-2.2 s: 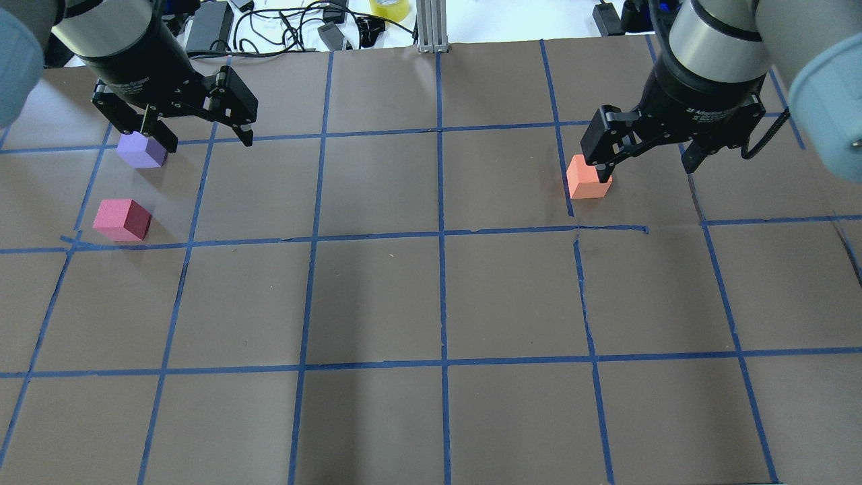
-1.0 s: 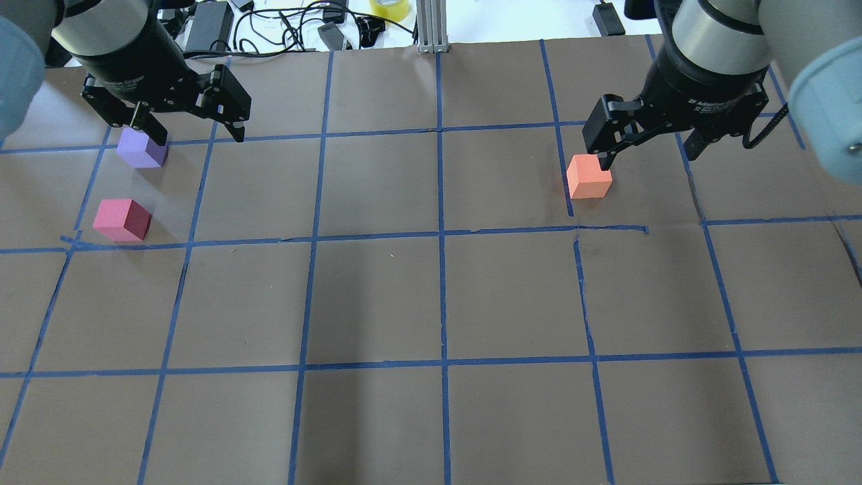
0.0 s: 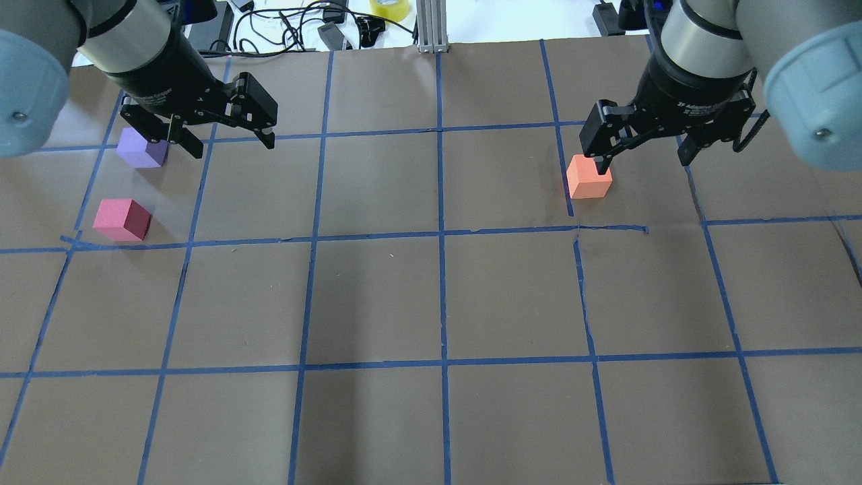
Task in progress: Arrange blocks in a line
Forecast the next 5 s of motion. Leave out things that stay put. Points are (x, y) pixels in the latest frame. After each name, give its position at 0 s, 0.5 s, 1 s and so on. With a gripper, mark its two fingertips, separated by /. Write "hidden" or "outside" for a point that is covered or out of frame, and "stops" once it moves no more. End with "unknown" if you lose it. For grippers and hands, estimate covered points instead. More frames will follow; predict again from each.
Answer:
orange block: (589, 176) (589, 176) (589, 176) (589, 176) (589, 176) (589, 176) (590, 176) (592, 171) (544, 144) (477, 144) (447, 152)
robot's left gripper: (203, 152)/(269, 143) (162, 137)/(233, 135) (194, 145)/(260, 137) (169, 142)/(238, 139) (174, 141)/(242, 141) (173, 139)/(241, 139) (165, 139)/(233, 139) (172, 146)/(239, 145) (172, 149)/(239, 148) (160, 152)/(228, 153) (166, 151)/(232, 152)
robot's right gripper: (604, 166)/(679, 159) (619, 154)/(688, 150) (599, 149)/(658, 146) (585, 150)/(637, 148) (578, 156)/(627, 154) (573, 164)/(620, 162) (571, 166)/(616, 164) (579, 153)/(609, 153) (533, 127)/(563, 130) (467, 129)/(493, 133) (427, 140)/(454, 140)

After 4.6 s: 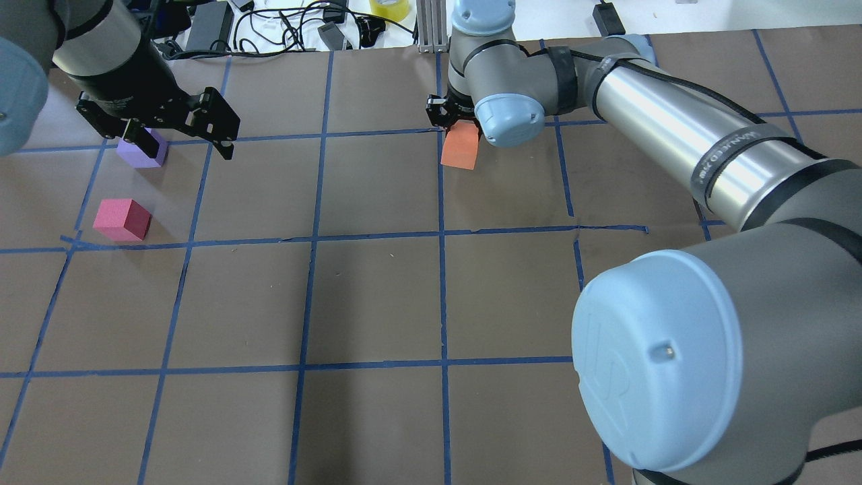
orange block: (461, 145) (442, 155) (430, 162) (426, 167) stops
robot's left gripper: (160, 153)/(228, 154) (166, 148)/(232, 149) (167, 145)/(232, 147) (172, 145)/(236, 147) (185, 148)/(247, 147) (192, 148)/(254, 147) (207, 145)/(266, 143) (286, 137)/(338, 135) (376, 142)/(422, 137) (402, 153)/(446, 149) (397, 157)/(441, 155)
robot's right gripper: (452, 132)/(479, 135) (424, 142)/(450, 141) (420, 153)/(446, 151) (414, 157)/(440, 155) (412, 159)/(438, 156) (398, 141)/(444, 138) (438, 103)/(493, 100) (546, 71)/(608, 63) (586, 106)/(649, 94) (606, 119)/(674, 105) (591, 146)/(659, 135)

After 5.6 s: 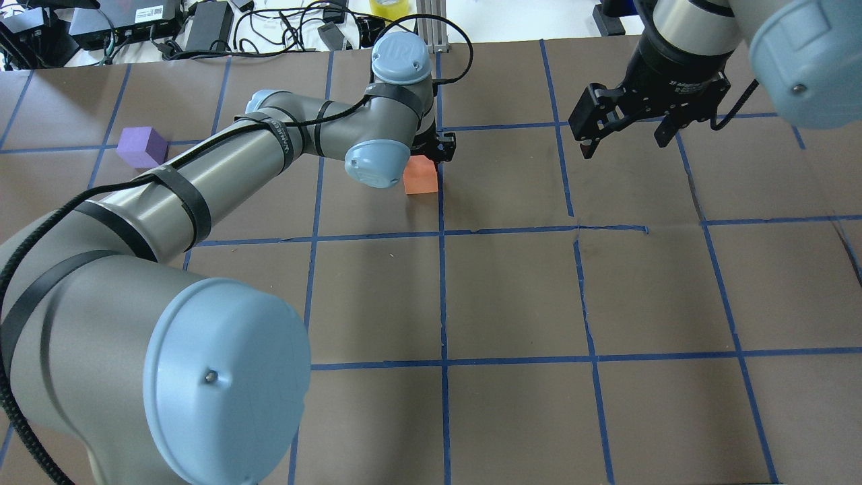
orange block: (420, 171) (381, 155) (237, 122) (164, 142) (107, 160) (119, 171) (130, 179) (131, 179) (133, 185) stops
robot's left gripper: (407, 169)/(433, 166) (344, 140)/(369, 132) (227, 118)/(254, 111) (117, 136)/(143, 135) (97, 152)/(122, 151) (108, 164)/(132, 163) (123, 174)/(146, 172) (121, 172)/(144, 171) (127, 181)/(150, 179) stops

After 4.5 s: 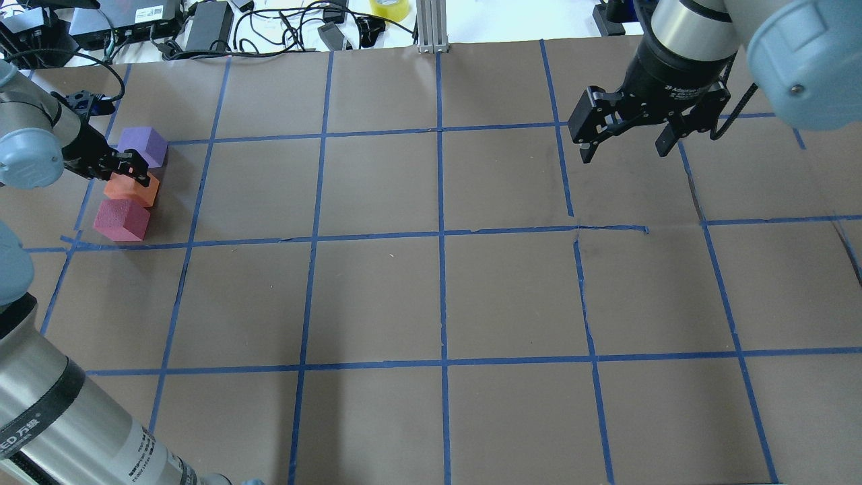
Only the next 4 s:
robot's left gripper: (123, 183)/(146, 181) (120, 182)/(144, 181) (123, 182)/(147, 180) (124, 182)/(147, 181) (100, 170)/(142, 170) (83, 149)/(134, 147) (168, 125)/(233, 116) (235, 128)/(305, 119) (235, 134)/(304, 125)

